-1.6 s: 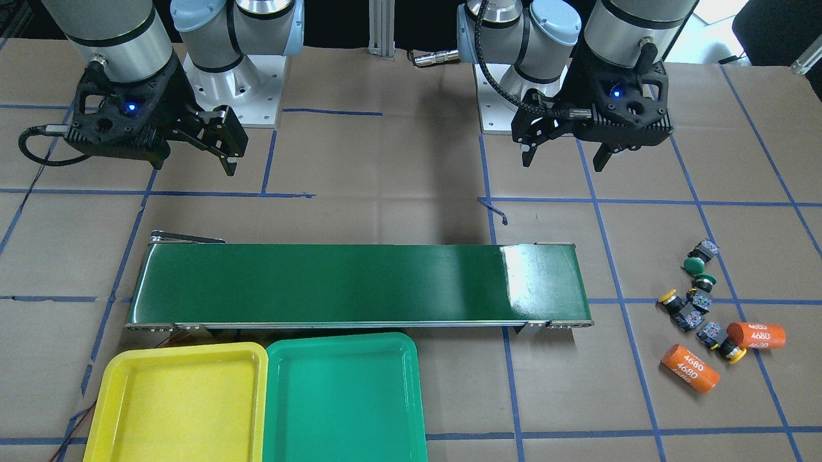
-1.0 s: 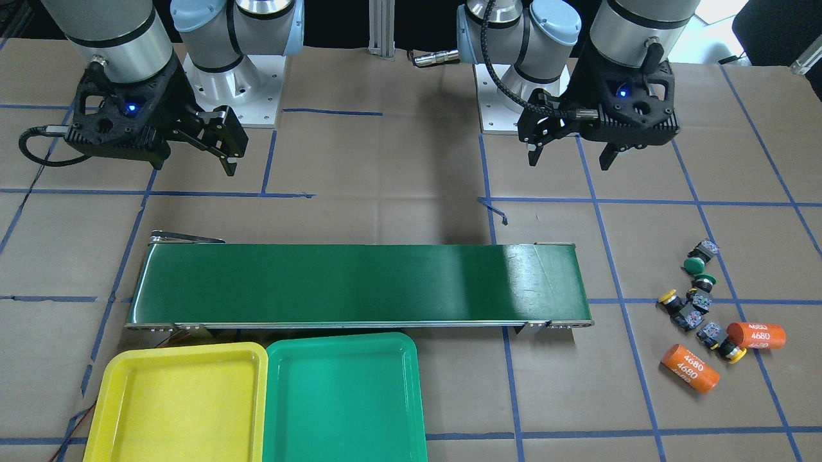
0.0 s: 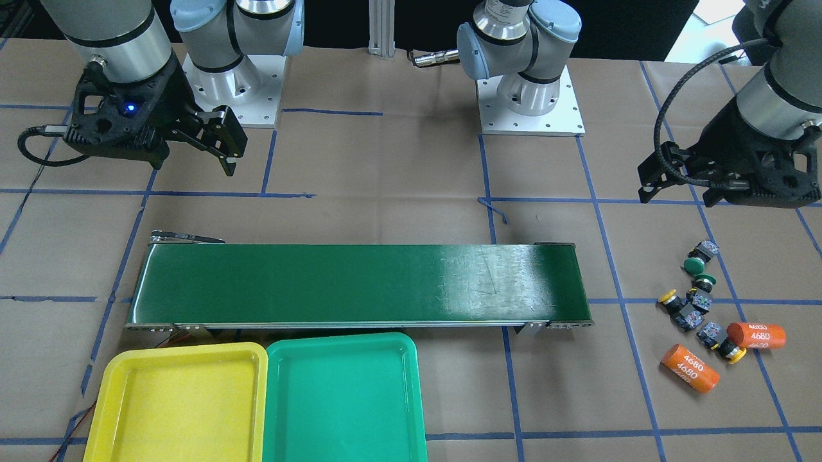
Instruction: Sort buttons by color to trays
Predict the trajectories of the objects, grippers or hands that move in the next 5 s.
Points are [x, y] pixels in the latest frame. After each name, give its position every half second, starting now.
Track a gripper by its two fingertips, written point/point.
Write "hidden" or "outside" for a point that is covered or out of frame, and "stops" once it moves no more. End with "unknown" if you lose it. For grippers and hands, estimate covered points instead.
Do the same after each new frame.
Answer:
green-capped push button: [700, 257] [700, 257] [700, 257] [700, 257] [700, 257] [703, 257] [709, 258] [664, 262] [604, 268] [567, 272] [530, 275]
robot's left gripper: [700, 202]/[642, 199] [725, 225]/[672, 208] [741, 247]/[696, 222] [740, 261]/[700, 236] [724, 260]/[687, 236] [712, 262]/[686, 245] [714, 261]/[697, 250] [697, 263]/[680, 249] [614, 277]/[605, 258] [555, 281]/[552, 261] [548, 289]/[545, 256]
robot's right gripper: [230, 171]/[164, 165] [229, 171]/[164, 165] [229, 171]/[163, 165] [230, 170]/[164, 164] [230, 170]/[164, 164] [230, 170]/[164, 164] [230, 170]/[164, 164] [230, 171]/[164, 165] [231, 171]/[165, 165] [235, 169]/[169, 166] [251, 158]/[186, 172]

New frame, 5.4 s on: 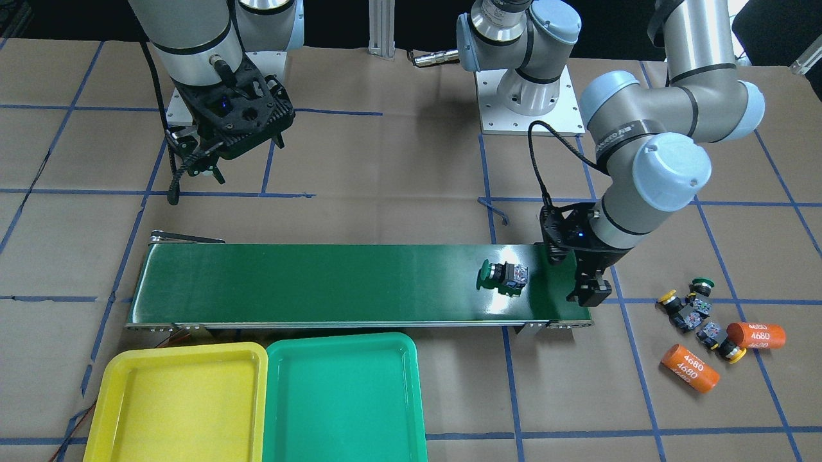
green-capped push button: [502, 277] [478, 275] [452, 275] [426, 275] [399, 275] [373, 275] [347, 277] [321, 281] [296, 284] [300, 313] [319, 353]
orange cylinder marked 4680: [756, 336] [756, 336] [756, 336] [756, 336] [756, 336] [756, 336] [745, 329] [731, 321] [716, 312] [668, 300] [603, 288]
robot's left gripper: [570, 297]/[562, 254] [660, 308]/[642, 262] [746, 323]/[718, 277] [772, 346]/[748, 302] [772, 347]/[751, 306] [768, 350]/[749, 309] [757, 357]/[740, 319] [761, 353]/[751, 330] [738, 331]/[728, 307] [645, 313]/[639, 288] [555, 289]/[552, 265]
robot's right gripper: [276, 146]/[222, 178] [289, 148]/[260, 193] [291, 176]/[280, 224] [295, 199]/[294, 246] [340, 227]/[340, 271] [364, 239]/[361, 282] [349, 247]/[345, 286] [322, 264]/[318, 289] [297, 273]/[294, 294] [284, 281]/[280, 303] [308, 345]/[307, 369]

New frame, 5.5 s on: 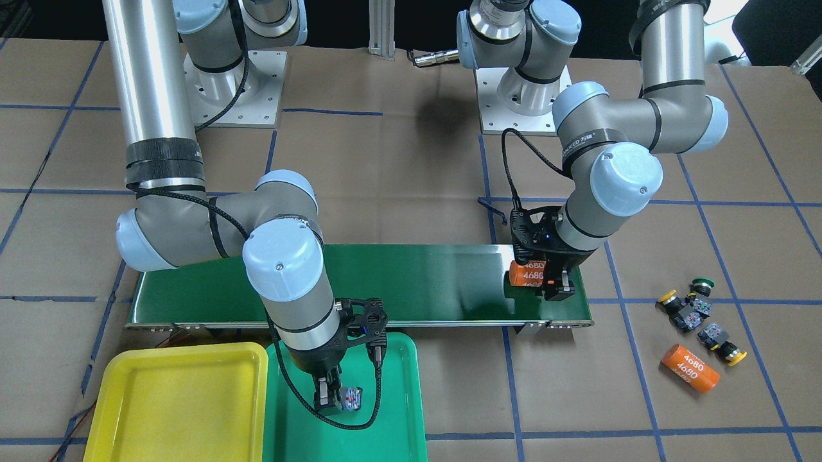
orange cylinder marked 4680: [533, 273] [510, 271] [482, 271] [455, 272] [427, 272] [399, 272] [371, 272] [342, 272] [313, 272] [284, 272] [255, 272]
orange cylinder marked 4680: [691, 368] [691, 368] [691, 368] [691, 368] [691, 368] [692, 367] [698, 361] [671, 329] [617, 309] [564, 290] [519, 276]
robot's left gripper: [538, 290]/[534, 263] [589, 316]/[582, 271] [635, 361]/[643, 319] [675, 387]/[686, 347] [686, 387]/[697, 350] [675, 387]/[687, 352] [683, 376]/[690, 354] [661, 340]/[663, 316] [590, 288]/[586, 264] [540, 283]/[535, 259] [549, 297]/[539, 257]
robot's right gripper: [336, 374]/[336, 404] [330, 351]/[331, 403] [312, 279]/[310, 330] [292, 215]/[287, 263] [285, 187]/[279, 236] [285, 185]/[279, 235] [285, 185]/[279, 235] [285, 180]/[279, 230] stops

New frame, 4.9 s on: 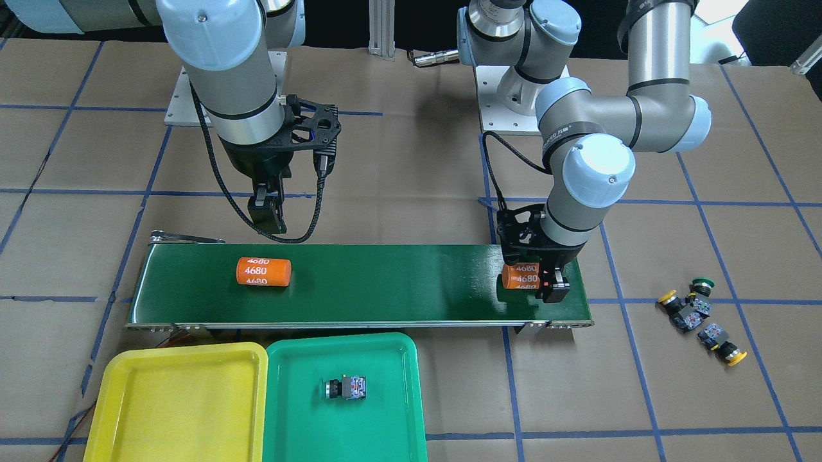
yellow-capped push button: [679, 309] [679, 309] [679, 309] [679, 309] [680, 310] [680, 311] [678, 310] [654, 293] [614, 281] [548, 277] [526, 281]
orange cylinder marked 4680: [263, 272] [234, 272] [206, 271] [177, 271] [146, 272] [114, 273] [86, 274] stops
orange cylinder marked 4680: [527, 276] [500, 275] [473, 273] [446, 272] [419, 272] [392, 272] [364, 272] [337, 272] [309, 272] [280, 272] [251, 272]
robot's left gripper: [539, 293]/[532, 258] [605, 302]/[584, 259] [654, 302]/[638, 259] [665, 313]/[674, 275] [672, 319]/[683, 285] [661, 323]/[671, 293] [669, 318]/[673, 305] [662, 308]/[662, 294] [594, 291]/[592, 275] [538, 287]/[535, 271] [568, 298]/[556, 260]

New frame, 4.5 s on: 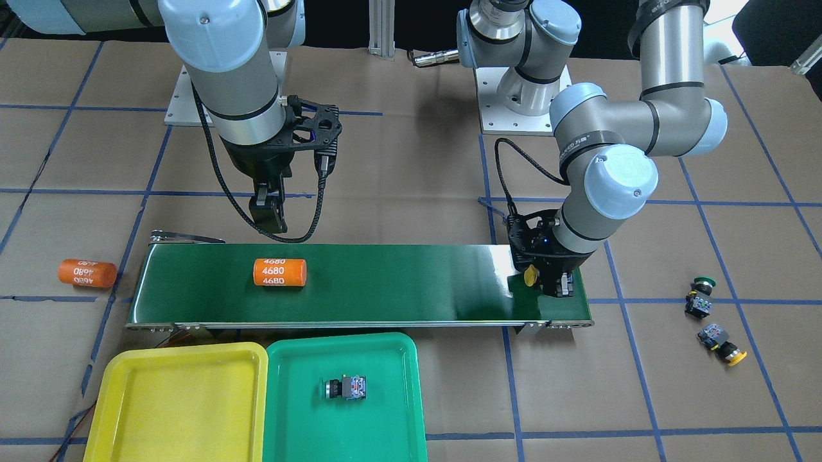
green-capped push button: [700, 296] [700, 296] [700, 296] [700, 296] [700, 296] [701, 297] [701, 298] [696, 289] [688, 278] [633, 278] [578, 278]
yellow-capped push button: [547, 277] [526, 281] [501, 282] [474, 282] [447, 282] [420, 282] [393, 282] [366, 283] [338, 285] [283, 329] [228, 374]
orange cylinder marked 4680: [280, 272] [250, 272] [221, 272] [192, 272] [163, 271] [129, 288] [94, 308] [83, 327] [80, 345] stops
robot's left gripper: [538, 287]/[535, 271] [569, 298]/[557, 260] [659, 294]/[630, 253] [702, 294]/[662, 264] [715, 303]/[671, 282] [719, 309]/[675, 290] [714, 309]/[677, 294] [705, 305]/[685, 296] [691, 288]/[670, 277] [603, 282]/[588, 265] [540, 286]/[534, 267]
robot's right gripper: [286, 178]/[281, 228] [286, 177]/[280, 228] [287, 178]/[282, 228] [312, 207]/[305, 256] [360, 223]/[354, 270] [401, 241]/[400, 285] [399, 254]/[403, 297] [364, 261]/[364, 303] [332, 275]/[331, 293] [261, 295]/[260, 312] [184, 358]/[182, 378]

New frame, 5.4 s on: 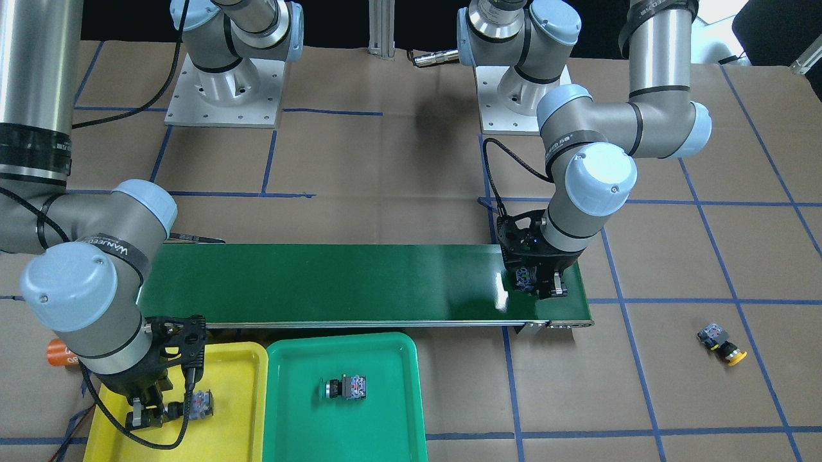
green-capped push button: [537, 277] [507, 280] [481, 280] [455, 280] [429, 280] [403, 280] [379, 279] [350, 279] [328, 300] [310, 329] [291, 359]
yellow-capped push button: [722, 343] [722, 343] [722, 343] [723, 343] [728, 343] [732, 343] [739, 335] [671, 305] [614, 291] [568, 283] [521, 275]
robot's left gripper: [536, 292]/[530, 267] [588, 308]/[576, 264] [653, 338]/[656, 294] [702, 353]/[712, 315] [712, 354]/[723, 320] [707, 347]/[713, 327] [713, 340]/[715, 322] [655, 315]/[653, 295] [563, 292]/[560, 272] [534, 287]/[529, 263] [544, 287]/[528, 252]
robot's right gripper: [166, 390]/[163, 416] [165, 367]/[155, 424] [252, 300]/[238, 355] [313, 240]/[303, 290] [325, 225]/[318, 274] [353, 219]/[346, 265] [365, 233]/[360, 276] [357, 246]/[359, 288] [316, 259]/[315, 296] [286, 284]/[284, 304] [280, 344]/[278, 367]

